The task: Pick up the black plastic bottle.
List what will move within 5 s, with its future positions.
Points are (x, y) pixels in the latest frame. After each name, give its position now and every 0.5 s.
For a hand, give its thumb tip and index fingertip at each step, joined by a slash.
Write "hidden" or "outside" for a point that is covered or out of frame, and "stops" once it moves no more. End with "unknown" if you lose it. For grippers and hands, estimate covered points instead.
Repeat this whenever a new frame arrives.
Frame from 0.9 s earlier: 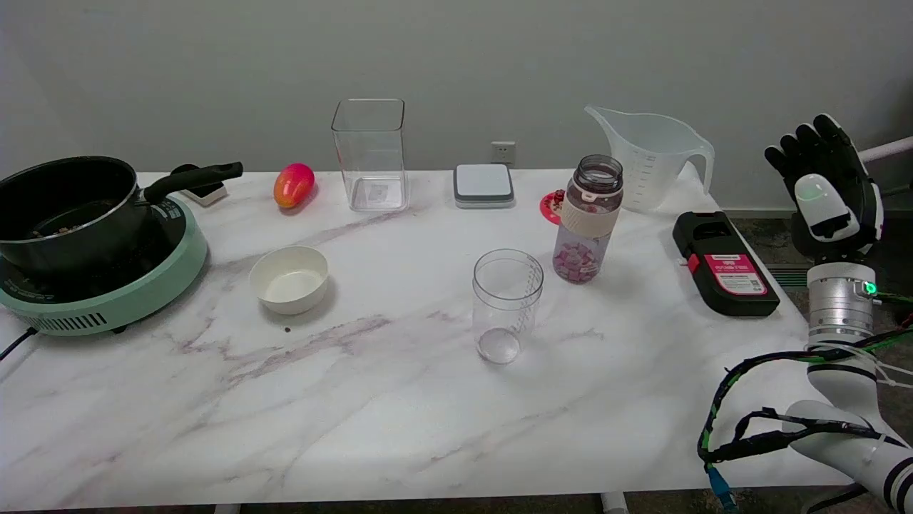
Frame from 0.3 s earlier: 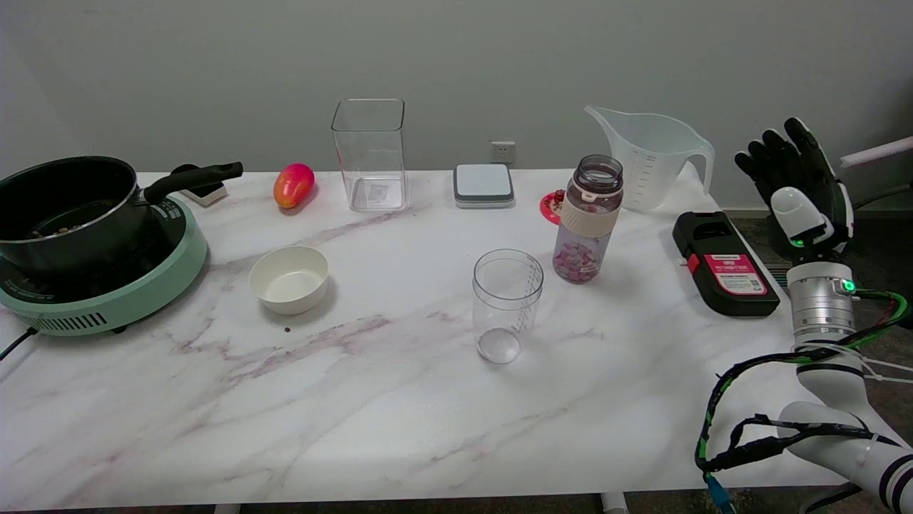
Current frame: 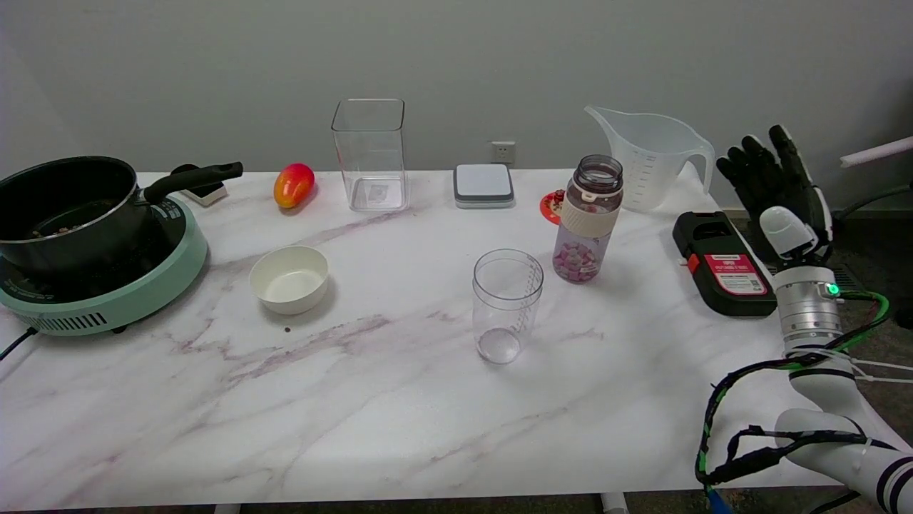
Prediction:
five-fingered robot hand: (772, 216)/(778, 130) (735, 277)/(716, 163) (698, 274)/(680, 166) (672, 271)/(657, 169) (647, 268)/(634, 173) (622, 266)/(611, 177) (585, 261)/(593, 184) (564, 254)/(576, 190) (563, 245)/(568, 196) (565, 239)/(567, 198) (567, 234)/(569, 197)

